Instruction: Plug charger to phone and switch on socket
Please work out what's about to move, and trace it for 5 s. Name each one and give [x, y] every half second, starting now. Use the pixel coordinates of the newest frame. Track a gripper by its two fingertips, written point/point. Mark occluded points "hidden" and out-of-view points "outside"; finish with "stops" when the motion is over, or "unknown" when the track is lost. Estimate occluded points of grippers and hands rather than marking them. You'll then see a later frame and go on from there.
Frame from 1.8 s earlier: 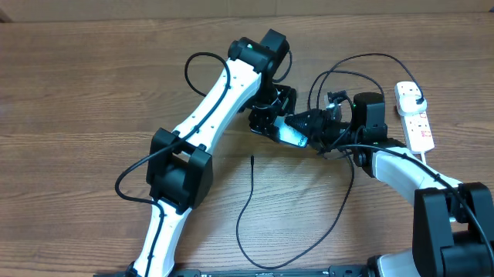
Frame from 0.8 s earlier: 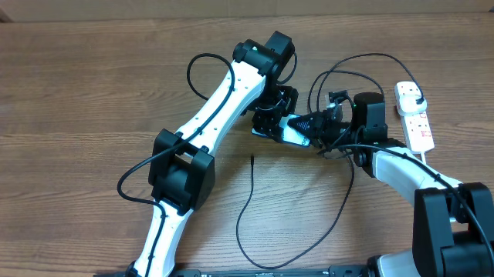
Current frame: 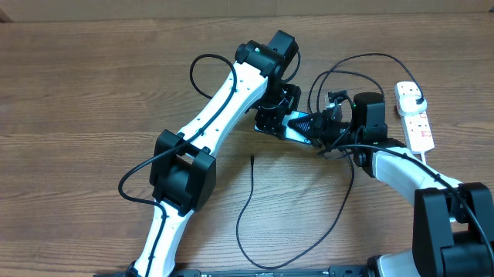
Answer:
blue-screen smartphone: [284, 125] [285, 125] [288, 122] [290, 118] [301, 110] [308, 92] [303, 88] [298, 85] [295, 85] [291, 89] [290, 90]
robot's left gripper: [285, 135]/[294, 111] [284, 135]/[294, 111] [268, 133]/[286, 102] [228, 97]/[250, 61] [217, 64]/[242, 32] [245, 74]/[259, 46] [278, 90]/[294, 60] [275, 89]/[289, 56] [277, 90]/[291, 57] [278, 83]/[287, 64] [280, 78]/[283, 70]
robot's right gripper: [290, 124]/[291, 125] [291, 125]/[291, 125] [292, 125]/[292, 125] [297, 117]/[297, 117] [309, 111]/[309, 111] [317, 94]/[317, 94] [295, 92]/[295, 92] [299, 84]/[299, 84] [293, 86]/[293, 86] [291, 89]/[291, 89] [290, 89]/[290, 89]

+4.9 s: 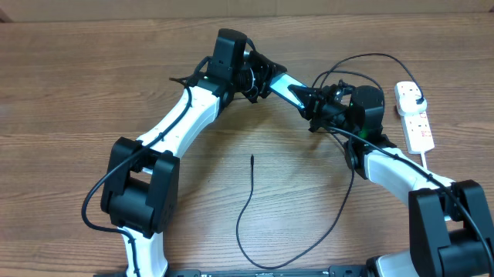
blue-screen smartphone: [290, 90] [290, 89] [289, 89] [251, 84] [216, 83] [202, 84] [202, 84] [202, 83] [202, 83] [202, 82] [201, 78]
robot's left gripper: [280, 79]/[284, 68] [281, 75]/[282, 72] [281, 75]/[282, 74] [265, 70]/[265, 69] [207, 64]/[208, 64] [206, 65]/[206, 64] [206, 64]/[206, 64] [205, 64]/[205, 64] [204, 64]/[204, 64] [203, 62]/[203, 62] [202, 59]/[202, 59]
robot's right gripper: [290, 90]/[290, 90] [290, 89]/[290, 89] [288, 87]/[287, 95] [280, 82]/[282, 100] [277, 108]/[287, 120] [259, 114]/[289, 122] [250, 152]/[286, 151] [256, 163]/[289, 163] [245, 166]/[279, 163] [245, 166]/[277, 163] [258, 165]/[264, 165]

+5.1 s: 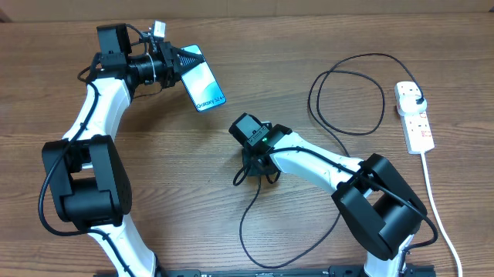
blue-screen smartphone: [201, 78] [192, 66] [189, 52] [192, 46] [191, 42] stops
black charging cable: [342, 147] [336, 139] [328, 129] [326, 127] stops
robot's left gripper: [202, 59]/[202, 59] [194, 54]/[194, 54] [189, 30]/[189, 29] [192, 21]/[192, 21] [189, 15]/[189, 15] [190, 17]/[190, 16] [191, 18]/[191, 18] [191, 19]/[191, 18] stops
robot's right gripper: [261, 166]/[262, 166] [247, 153]/[247, 153] [220, 115]/[220, 115] [213, 96]/[213, 96] [212, 88]/[212, 88] stops

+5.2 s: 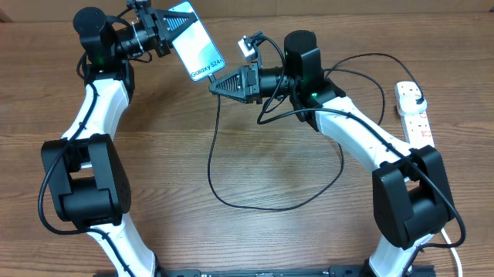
blue-screen smartphone: [195, 41] [196, 42] [200, 47] [199, 53] [190, 60] [217, 82] [238, 104] [255, 126] [254, 126] [251, 125] [249, 124]
black charging cable: [323, 125] [323, 125] [323, 125] [323, 125] [324, 127] [328, 134] [331, 139] [334, 144] stops
robot's left gripper: [196, 19]/[196, 18] [197, 21]/[197, 21] [201, 21]/[201, 21] [205, 30]/[205, 30] [186, 30]/[186, 30] [220, 59]/[220, 59] [252, 97]/[253, 96] [259, 112]/[259, 112] [256, 112]/[267, 104] [253, 111]/[273, 97] [241, 112]/[265, 97]
robot's right gripper: [212, 87]/[213, 87] [211, 89]/[211, 89] [212, 90]/[212, 90] [212, 77]/[220, 83] [250, 89]/[271, 108] [314, 101]/[341, 121] stops

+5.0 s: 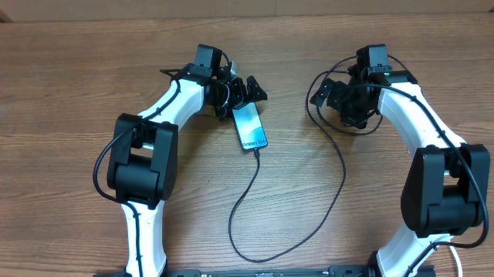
robot's left gripper: [240, 112]/[264, 97] [229, 111]/[255, 97] [197, 118]/[229, 109] [164, 87]/[206, 76] stops
robot's right gripper: [314, 101]/[342, 117] [313, 101]/[341, 117] [313, 100]/[341, 116] [313, 101]/[341, 117] [332, 92]/[361, 110] [430, 77]/[456, 104] [422, 92]/[448, 116] [409, 95]/[435, 113] [403, 96]/[429, 112] [399, 98]/[426, 112] [397, 98]/[422, 112]

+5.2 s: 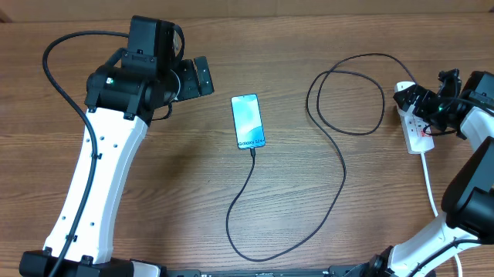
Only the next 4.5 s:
robot's right gripper: [395, 97]/[420, 111] [395, 97]/[421, 112] [396, 97]/[421, 112] [395, 98]/[420, 115] [400, 103]/[425, 123] [424, 95]/[453, 122] stops

